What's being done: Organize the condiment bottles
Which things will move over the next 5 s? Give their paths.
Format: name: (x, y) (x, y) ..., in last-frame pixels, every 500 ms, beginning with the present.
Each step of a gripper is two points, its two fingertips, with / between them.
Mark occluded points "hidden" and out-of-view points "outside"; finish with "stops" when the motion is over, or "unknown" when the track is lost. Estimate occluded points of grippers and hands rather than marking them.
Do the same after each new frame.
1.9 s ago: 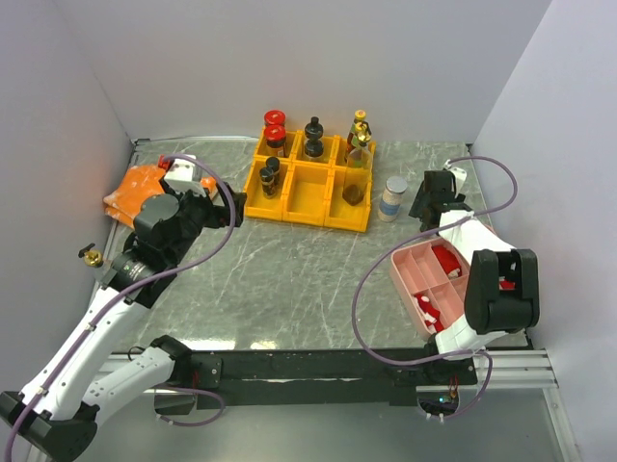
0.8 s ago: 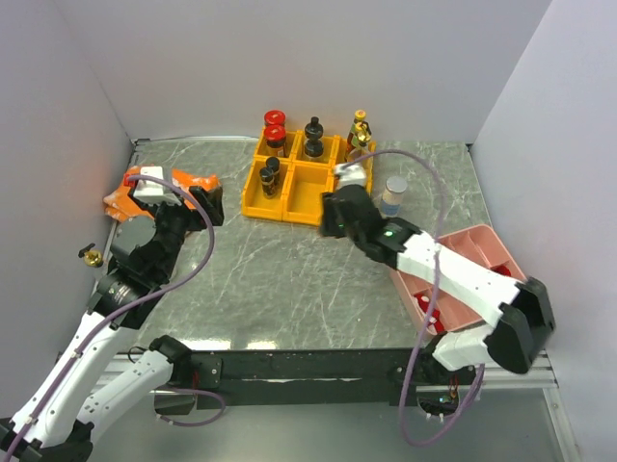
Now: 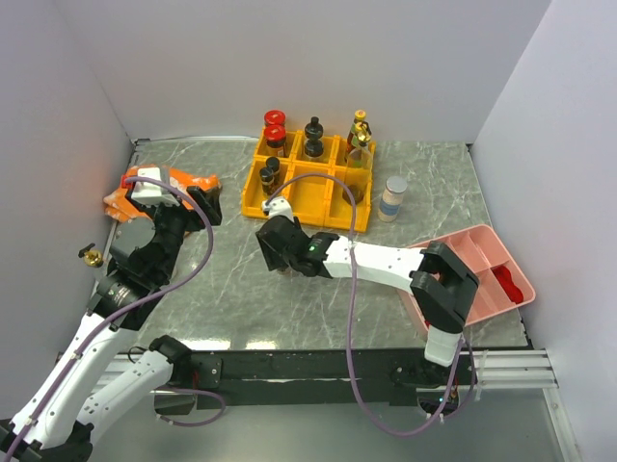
robot's left gripper: (177, 188)/(216, 187) (195, 192)/(230, 190) (251, 227)/(282, 229) (274, 245)/(298, 250) (279, 248)/(291, 251) (261, 207)/(276, 208) (258, 179)/(272, 180) (260, 177)/(274, 178) (261, 180)/(273, 181) (259, 181)/(276, 182) (247, 173)/(275, 173)
robot's right gripper: (271, 255)/(291, 247) (277, 249)/(307, 237) (325, 249)/(359, 240) (332, 248)/(366, 239) (333, 247)/(368, 238) (335, 246)/(369, 237) (334, 246)/(367, 236) (336, 244)/(369, 233) (336, 242)/(370, 231) (339, 242)/(373, 231) (341, 238)/(376, 231)

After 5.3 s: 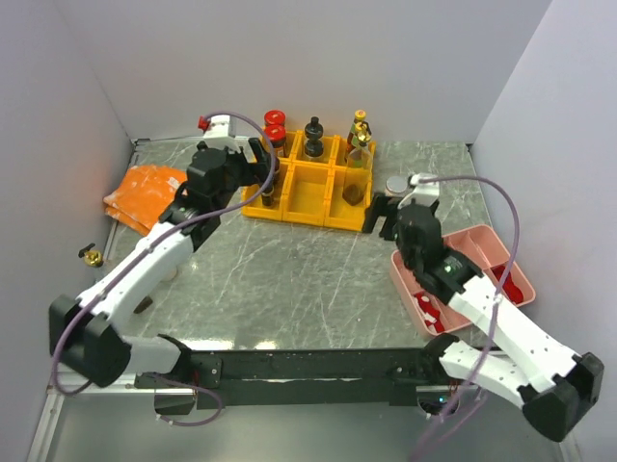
silver-lidded jar with blue label: (392, 198) (392, 198) (392, 198) (395, 195) (398, 192) (328, 200) hidden hidden (309, 173) stops
robot's left gripper: (240, 157)/(273, 156) (226, 169)/(261, 174) (220, 187)/(255, 193) (214, 184)/(250, 189) (210, 184)/(246, 189) (191, 185)/(229, 186) (180, 185)/(219, 183) (178, 185)/(216, 183) (178, 185)/(216, 183) (175, 187)/(213, 181) (148, 222)/(181, 199)
robot's right gripper: (367, 209)/(402, 213) (381, 195)/(412, 201) (380, 184)/(410, 188) (384, 186)/(405, 189) (390, 186)/(413, 189) (317, 189)/(341, 185) (284, 172)/(306, 166) (294, 165)/(315, 160) (297, 166)/(318, 163) (294, 163)/(324, 159) (301, 184)/(335, 176)

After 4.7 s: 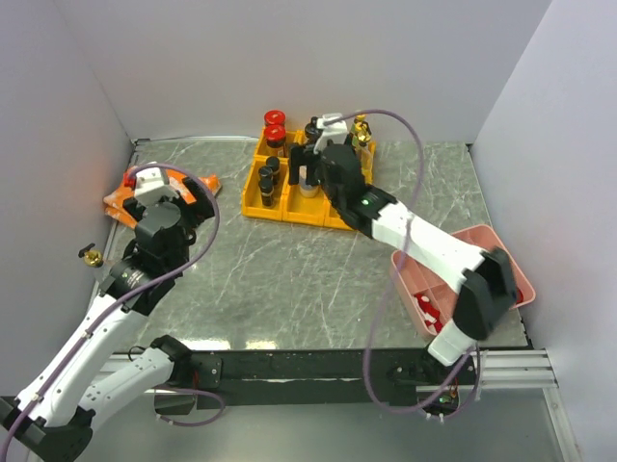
silver-lidded jar with blue label: hidden hidden (156, 258) (156, 258) (156, 258) (156, 258) (172, 254) hidden hidden (294, 189) (305, 186)
robot's left gripper: (163, 201)/(201, 188) (147, 235)/(174, 207) (142, 254)/(161, 224) (143, 260)/(159, 231) (145, 260)/(159, 232) (149, 253)/(159, 234) (189, 242)/(203, 226) (227, 226)/(248, 216) (264, 200)/(287, 203) (281, 180)/(301, 186) (296, 176)/(314, 182)
robot's right gripper: (291, 161)/(325, 155) (309, 195)/(342, 187) (311, 191)/(344, 183) (312, 191)/(345, 183) (315, 191)/(349, 183) (319, 190)/(352, 182) (319, 190)/(353, 182) (326, 189)/(361, 182) (340, 201)/(375, 195) (358, 209)/(392, 203) (360, 208)/(395, 202)

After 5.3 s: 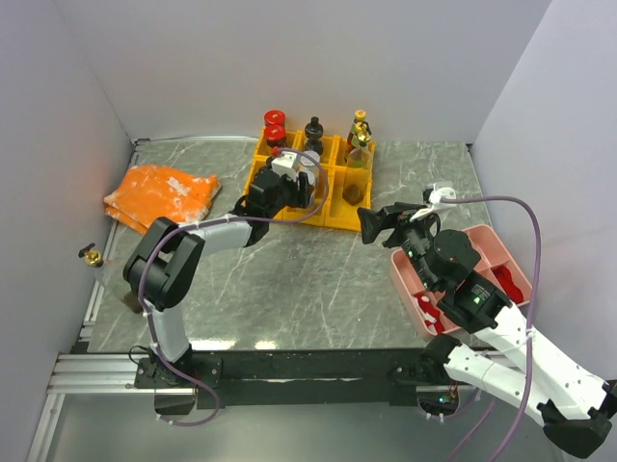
clear glass bottle with gold pourer: (117, 280) (117, 280) (117, 280) (117, 280) (117, 280) (117, 280) (121, 274) (144, 262) (195, 258) (259, 254) (310, 219)
robot's left gripper: (296, 181)/(313, 187) (289, 171)/(317, 179) (221, 154)/(256, 144) (114, 191)/(148, 163) (51, 238)/(80, 200) (70, 269)/(96, 236) (83, 260)/(93, 247) (97, 250)/(109, 240) (161, 224)/(175, 219) (252, 220)/(266, 224) (314, 186)/(327, 194)
robot's right gripper: (360, 207)/(395, 202) (361, 207)/(395, 202) (351, 213)/(384, 207) (341, 218)/(373, 210) (339, 218)/(371, 209) (335, 219)/(366, 209) (335, 221)/(366, 210) (343, 220)/(374, 209) (349, 221)/(381, 212) (363, 219)/(396, 212) (374, 220)/(408, 216)

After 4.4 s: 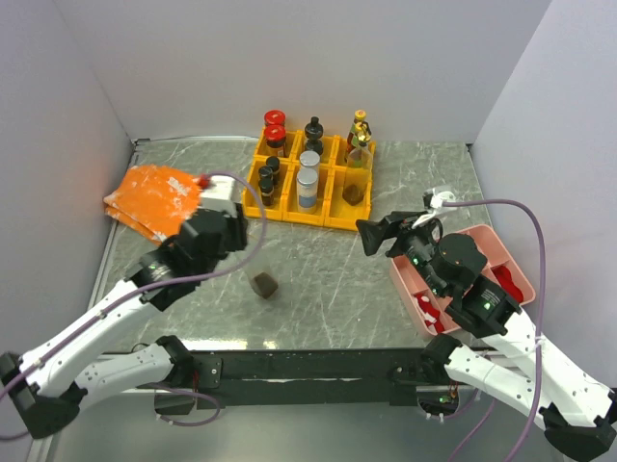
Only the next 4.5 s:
clear glass bottle with gold pourer: (249, 261) (300, 226) (336, 195) (345, 189) (352, 183) stops
robot's left gripper: (233, 219)/(246, 220) (305, 195)/(318, 202) (337, 154)/(350, 162) (348, 147)/(360, 154) (358, 143)/(369, 151) (352, 145)/(363, 152) (343, 143)/(371, 160) (310, 146)/(345, 161) (245, 208)/(278, 221) (243, 217)/(274, 229)
robot's right gripper: (359, 219)/(392, 212) (373, 219)/(406, 215) (388, 223)/(420, 220) (389, 222)/(421, 219) (389, 222)/(421, 220) (390, 222)/(422, 219) (389, 222)/(422, 219) (368, 222)/(401, 220) (366, 222)/(397, 222) (368, 223)/(398, 224)

